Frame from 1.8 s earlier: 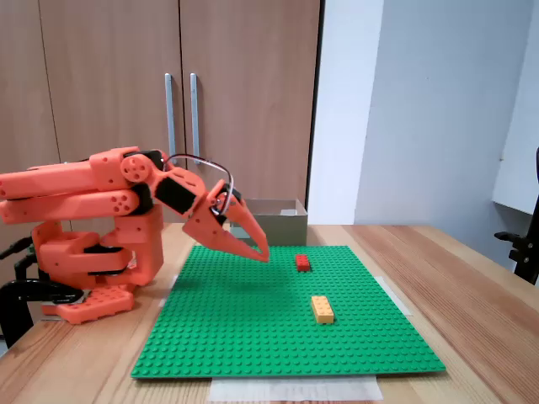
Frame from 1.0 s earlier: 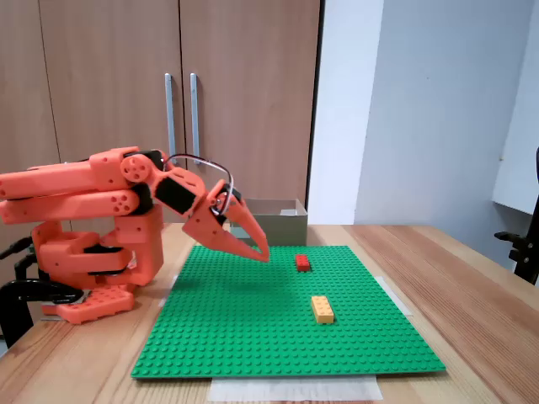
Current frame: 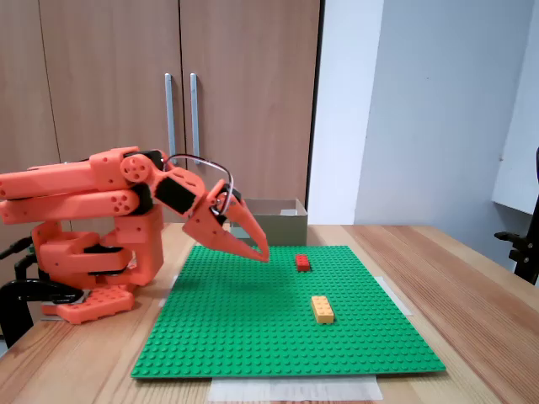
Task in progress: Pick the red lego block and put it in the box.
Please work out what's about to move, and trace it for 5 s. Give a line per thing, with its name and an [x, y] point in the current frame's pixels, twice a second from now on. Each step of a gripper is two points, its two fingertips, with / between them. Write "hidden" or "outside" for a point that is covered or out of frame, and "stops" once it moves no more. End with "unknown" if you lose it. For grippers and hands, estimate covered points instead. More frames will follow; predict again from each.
gripper: [264, 272]/[264, 272] [264, 272]/[264, 272] [264, 272]/[264, 272] [264, 272]/[264, 271] [261, 275]/[261, 275] [254, 258]/[254, 258] [262, 227]/[262, 227] [288, 225]/[288, 225] [294, 249]/[297, 248] [297, 255]/[322, 250] [293, 265]/[319, 261]

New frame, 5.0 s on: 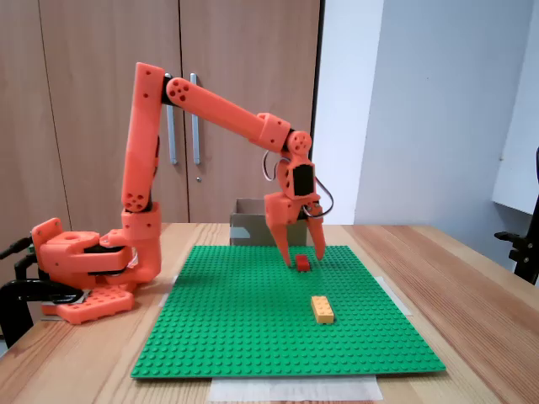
red lego block: [302, 263] [302, 249] [301, 236] [300, 223] [269, 181] hidden hidden hidden hidden hidden hidden
gripper: [293, 265]/[319, 261] [294, 267]/[309, 264] [295, 265]/[303, 263] [297, 226]/[305, 223] [259, 187]/[266, 183] [260, 174]/[266, 171] [264, 207]/[269, 205] [267, 223]/[271, 220] [269, 229]/[276, 226] [276, 207]/[285, 202] [305, 177]/[310, 171]

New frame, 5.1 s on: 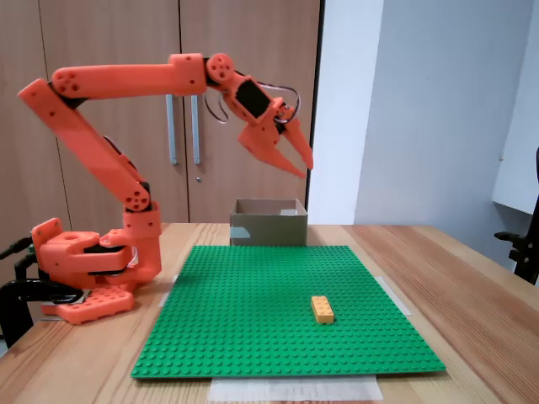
gripper: [308, 175]/[313, 169] [278, 193]/[278, 193] [263, 250]/[263, 250] [264, 273]/[264, 273] stops

